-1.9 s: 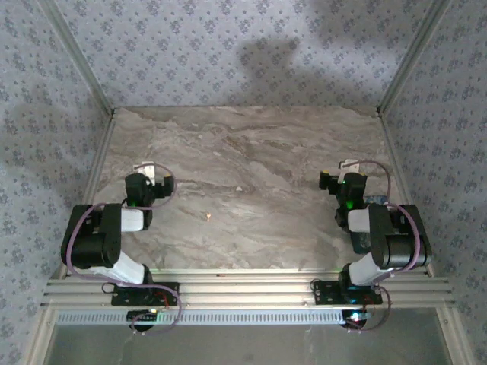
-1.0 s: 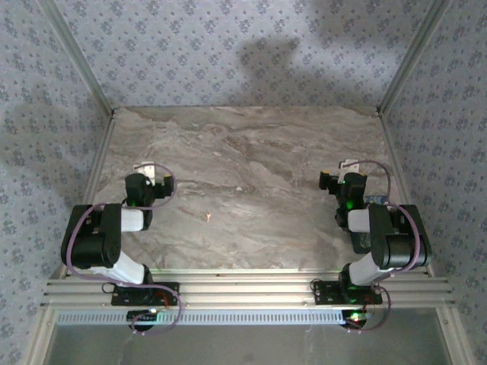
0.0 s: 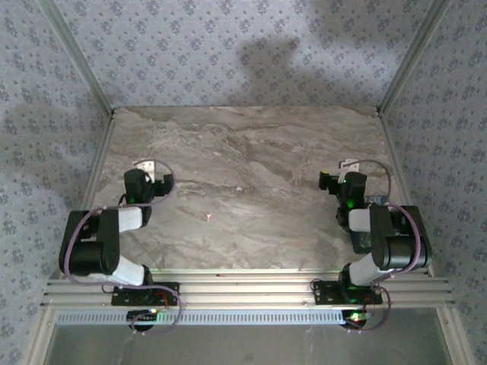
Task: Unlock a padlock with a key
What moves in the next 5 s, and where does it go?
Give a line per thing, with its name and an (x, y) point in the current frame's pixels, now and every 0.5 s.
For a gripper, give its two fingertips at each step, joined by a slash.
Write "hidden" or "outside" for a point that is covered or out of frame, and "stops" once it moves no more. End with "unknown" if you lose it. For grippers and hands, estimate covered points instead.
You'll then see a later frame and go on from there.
blue Starry Night tin box: (370, 224) (370, 224) (370, 224) (352, 204) (298, 186) (289, 189) (289, 189) (285, 190) (266, 188) (241, 176) (227, 169)
small blue padlock: hidden (348, 227) (348, 227) (330, 203) (277, 188) (268, 194) (268, 194) (265, 196) (251, 202) (233, 194) (227, 188)
robot's left gripper: (142, 173)/(167, 173) (139, 167)/(165, 162) (194, 185)/(217, 184) (200, 182)/(223, 182) (198, 182)/(221, 182) (219, 158)/(239, 159) (273, 142)/(289, 145) (278, 158)/(289, 161) (240, 163)/(252, 164) (201, 162)/(213, 159) (209, 175)/(222, 171)
robot's right gripper: (328, 172)/(354, 173) (345, 156)/(371, 168) (365, 196)/(383, 216) (333, 184)/(354, 193) (277, 180)/(298, 177) (290, 171)/(314, 174) (301, 205)/(318, 220) (291, 199)/(304, 213) (276, 185)/(290, 197) (241, 170)/(256, 179) (236, 147)/(252, 155)

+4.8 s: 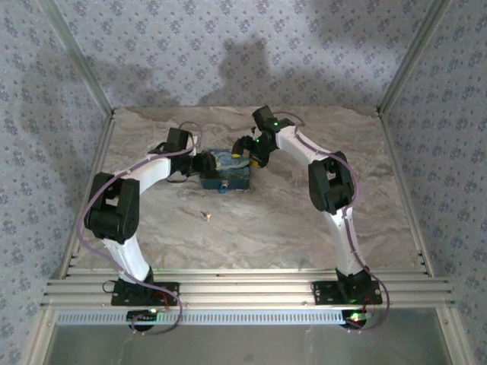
blue Starry Night tin box: (225, 169) (230, 169) (231, 166) (230, 162) stops
small blue padlock: (222, 189) (234, 188) hidden hidden hidden (234, 178) stops
robot's left gripper: (203, 168)/(216, 164) (198, 173)/(213, 169) (181, 217)/(195, 212) (179, 217)/(192, 211) (179, 219)/(192, 213) (194, 217)/(201, 213) (201, 210)/(209, 205) (205, 214)/(214, 208) (198, 217)/(209, 211) (201, 222)/(210, 216) (205, 218)/(209, 215)
robot's right gripper: (234, 155)/(249, 162) (242, 148)/(260, 155) (250, 200)/(269, 202) (218, 197)/(229, 196) (209, 181)/(220, 180) (232, 197)/(244, 197) (245, 201)/(257, 202) (250, 197)/(262, 198) (251, 198)/(263, 199) (253, 196)/(265, 197) (261, 196)/(273, 197)

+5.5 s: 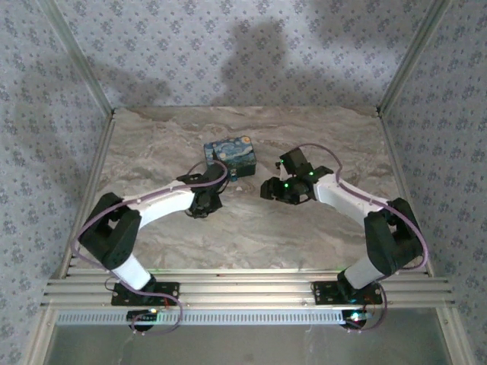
small metal keys on a ring: hidden (221, 180) (229, 169) (230, 166) (226, 166) (223, 168) (227, 173) (233, 178) (240, 182) (247, 192) (250, 199)
robot's left gripper: (207, 207)/(209, 206) (218, 177)/(220, 177) (225, 164)/(226, 164) (226, 161)/(227, 161) (222, 163)/(223, 162) (221, 164)/(223, 162) (221, 167)/(222, 165) (222, 170)/(224, 167) (203, 157)/(214, 167) (237, 188)/(241, 212) (239, 196)/(239, 212)
robot's right gripper: (263, 194)/(275, 196) (271, 174)/(281, 178) (263, 162)/(268, 164) (237, 174)/(246, 170) (219, 174)/(229, 165) (220, 175)/(225, 169) (224, 175)/(224, 175) (228, 177)/(228, 177) (242, 188)/(242, 188) (253, 199)/(253, 199) (254, 207)/(254, 207)

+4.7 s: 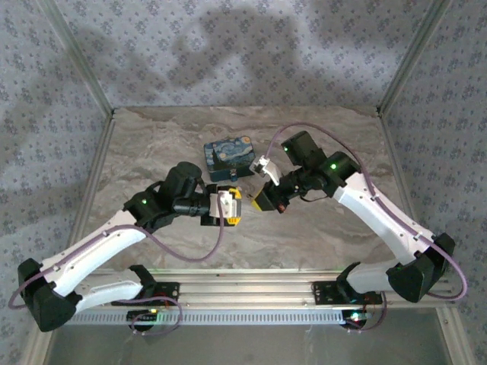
small metal keys on a ring: (250, 197) (250, 200) (249, 202) (247, 203) (232, 193) (211, 175) (224, 172) (233, 173) (242, 173) (250, 174) (249, 176)
robot's left gripper: (240, 198)/(239, 217) (241, 191)/(241, 208) (248, 195)/(248, 207) (246, 201)/(246, 202) (235, 196)/(235, 196) (212, 182)/(213, 182) (225, 177)/(225, 177) (246, 179)/(246, 179) (249, 181)/(249, 181) stops
robot's right gripper: (253, 204)/(253, 204) (253, 207)/(253, 207) (251, 210)/(251, 210) (250, 209)/(250, 209) (258, 188)/(270, 178) (272, 165)/(289, 161) (261, 165)/(275, 164) (253, 168)/(262, 167) (248, 172)/(254, 171) (256, 164)/(262, 163) (243, 175)/(248, 173)

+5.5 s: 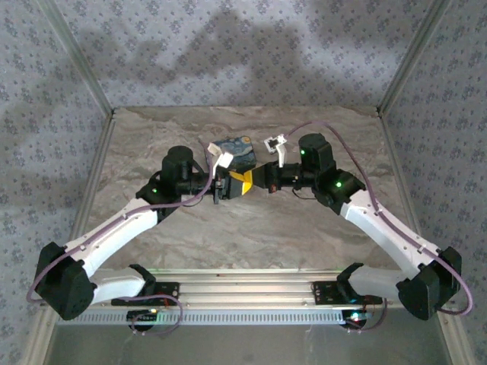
small metal keys on a ring: (249, 177) (248, 173) (249, 171) (248, 170) (246, 169) (244, 167) (243, 167) (243, 170) (244, 172) stops
robot's left gripper: (250, 183)/(250, 184) (232, 173)/(238, 179) (244, 173)/(247, 176) (246, 173)/(249, 175) (247, 173)/(248, 174) (246, 171)/(246, 171) (243, 171)/(243, 171) (243, 173)/(243, 173) (242, 175)/(242, 175) (244, 178)/(244, 178) (229, 170)/(235, 174)
robot's right gripper: (246, 174)/(246, 174) (253, 170)/(253, 170) (251, 165)/(251, 165) (250, 164)/(250, 164) (247, 165)/(247, 165) (244, 164)/(252, 162) (251, 160)/(256, 160) (245, 164)/(250, 164) (245, 166)/(246, 165) stops

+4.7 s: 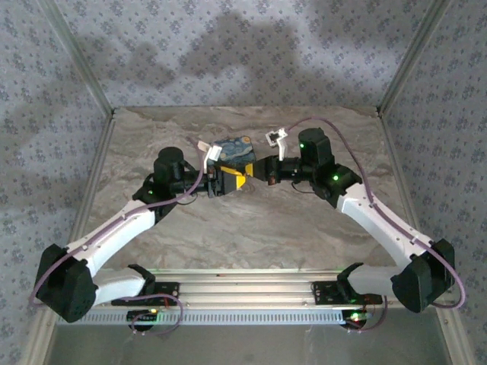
robot's left gripper: (242, 175)/(244, 179) (229, 169)/(235, 173) (238, 172)/(242, 177) (242, 175)/(246, 179) (246, 177)/(247, 177) (246, 175)/(246, 175) (246, 175)/(246, 175) (244, 176)/(244, 176) (243, 174)/(243, 174) (238, 170)/(243, 172) (242, 173)/(245, 175)

